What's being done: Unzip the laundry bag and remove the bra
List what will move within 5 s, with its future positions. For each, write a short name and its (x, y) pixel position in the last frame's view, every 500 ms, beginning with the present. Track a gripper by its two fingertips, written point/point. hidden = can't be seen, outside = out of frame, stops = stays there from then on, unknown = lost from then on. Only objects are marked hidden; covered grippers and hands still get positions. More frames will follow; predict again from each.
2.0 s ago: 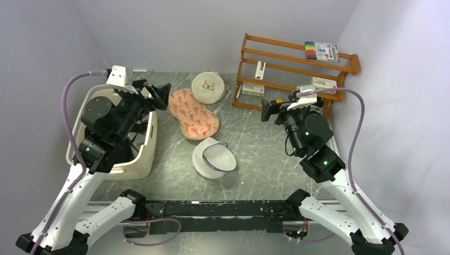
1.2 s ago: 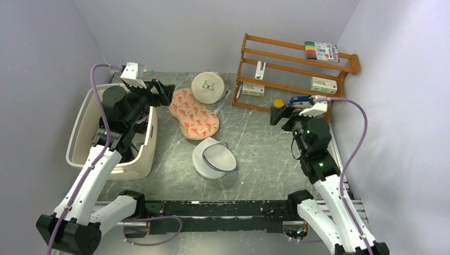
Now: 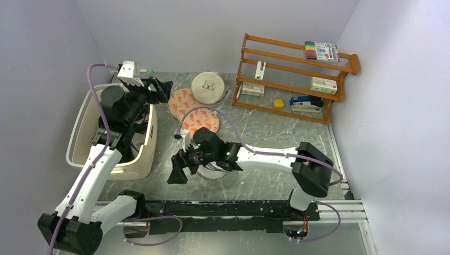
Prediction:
orange patterned laundry bag: (193, 115) (193, 115) (193, 115) (193, 115) (193, 115) (193, 115) (193, 115) (193, 115) (195, 121) (210, 138) (215, 141)
white mesh bag with gray trim: (214, 158) (225, 155) (269, 152) (291, 155) (304, 161) (306, 159) stops
robot's right gripper: (168, 182)/(177, 168) (186, 167)/(203, 156) (238, 141)/(258, 141) (276, 137)/(294, 145) (273, 133)/(291, 141) (231, 145)/(248, 146) (207, 132)/(223, 133) (207, 122)/(220, 126) (213, 134)/(217, 135) (232, 152)/(235, 152) (251, 153)/(255, 154)

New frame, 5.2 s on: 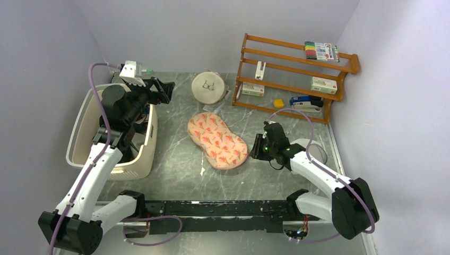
orange patterned laundry bag: (217, 142) (208, 140) (201, 139) (196, 137) (196, 137) (194, 142) (193, 149) (195, 151) stops
robot's left gripper: (154, 80)/(173, 83) (155, 80)/(174, 83) (155, 80)/(174, 83) (155, 80)/(174, 83) (155, 80)/(174, 84) (158, 81)/(176, 84) (164, 85)/(182, 88) (182, 93)/(199, 99) (208, 132)/(220, 147) (215, 155)/(222, 173) (215, 158)/(217, 163)
robot's right gripper: (250, 154)/(255, 155) (223, 170)/(229, 168) (179, 170)/(187, 166) (191, 138)/(204, 133) (207, 111)/(220, 110) (212, 121)/(219, 121) (224, 145)/(227, 145) (228, 144)/(237, 143) (237, 145)/(250, 142) (250, 137)/(268, 137) (244, 143)/(262, 140)

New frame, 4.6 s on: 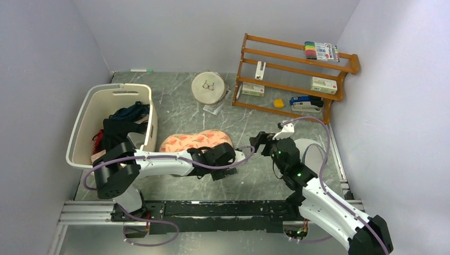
robot's left gripper: (215, 155)/(221, 171) (217, 158)/(218, 159) (218, 154)/(218, 154) (217, 154)/(217, 154) (216, 153)/(216, 153) (217, 154)/(217, 154) (218, 154)/(218, 154) (218, 153)/(218, 153) (218, 151)/(218, 151) (221, 155)/(224, 163) (222, 141)/(232, 159)
robot's right gripper: (251, 138)/(269, 138) (242, 144)/(260, 139) (235, 152)/(248, 145) (227, 154)/(233, 151) (227, 159)/(232, 155) (226, 161)/(230, 158) (224, 156)/(226, 155) (227, 154)/(227, 154) (236, 146)/(237, 145) (239, 150)/(239, 150) (235, 156)/(235, 156)

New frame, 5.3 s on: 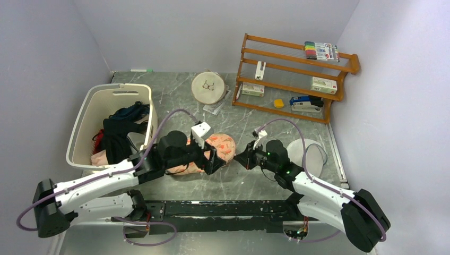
orange patterned laundry bag: (199, 155) (199, 156) (198, 156) (197, 157) (197, 158) (194, 158) (190, 158) (199, 156) (202, 154) (204, 151) (202, 150)
robot's left gripper: (213, 147)/(226, 161) (210, 155)/(223, 165) (222, 160)/(230, 167) (221, 160)/(230, 169) (223, 166)/(226, 168) (218, 170)/(218, 170) (212, 172)/(215, 175) (205, 171)/(219, 179) (195, 168)/(211, 170) (201, 140)/(216, 145) (209, 164)/(222, 175)
robot's right gripper: (234, 157)/(235, 156) (232, 161)/(232, 160) (229, 164)/(230, 163) (230, 167)/(230, 167) (230, 169)/(231, 168) (235, 165)/(235, 165) (226, 154)/(227, 154) (235, 162)/(235, 162) (234, 168)/(235, 168) (227, 173)/(228, 173) (225, 171)/(225, 171)

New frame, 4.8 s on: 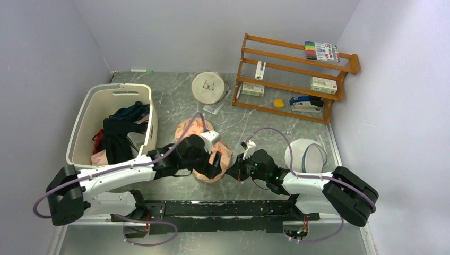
orange patterned laundry bag: (203, 150) (202, 151) (200, 147) (198, 144) (189, 146) (191, 145) (205, 146) (205, 148) (204, 149) (202, 150) (200, 151)
robot's left gripper: (208, 160)/(221, 170) (211, 169)/(223, 179) (213, 169)/(214, 170) (205, 169)/(205, 169) (203, 170)/(203, 170) (199, 167)/(210, 176) (206, 162)/(220, 173) (204, 163)/(217, 174) (203, 160)/(213, 168) (205, 164)/(206, 165) (203, 166)/(203, 166)
robot's right gripper: (226, 171)/(226, 171) (224, 171)/(224, 171) (226, 164)/(226, 164) (224, 155)/(224, 155) (214, 141)/(214, 141) (214, 141)/(214, 140) (220, 159)/(221, 159) (217, 165)/(218, 164) (216, 166)/(216, 165) (215, 163)/(216, 162) (224, 149)/(225, 149)

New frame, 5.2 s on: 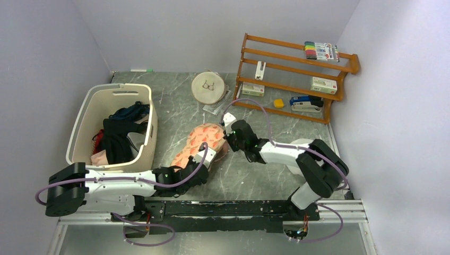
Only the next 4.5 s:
orange patterned laundry bag: (199, 151) (200, 153) (201, 155) (200, 158) (201, 163) (199, 163) (193, 162) (189, 159) (198, 149) (202, 145)
robot's left gripper: (203, 167)/(203, 167) (204, 167)/(204, 168) (208, 163)/(220, 174) (228, 156)/(241, 168) (227, 158)/(237, 166) (227, 164)/(228, 164) (220, 167)/(221, 168) (216, 170)/(217, 170) (214, 164)/(215, 164) (204, 166)/(219, 177)
robot's right gripper: (229, 140)/(230, 139) (231, 132)/(232, 132) (235, 141)/(235, 141) (235, 153)/(236, 153) (237, 160)/(237, 160) (237, 161)/(237, 161) (232, 150)/(233, 150) (223, 146)/(224, 145) (237, 152)/(238, 151) (233, 160)/(233, 160)

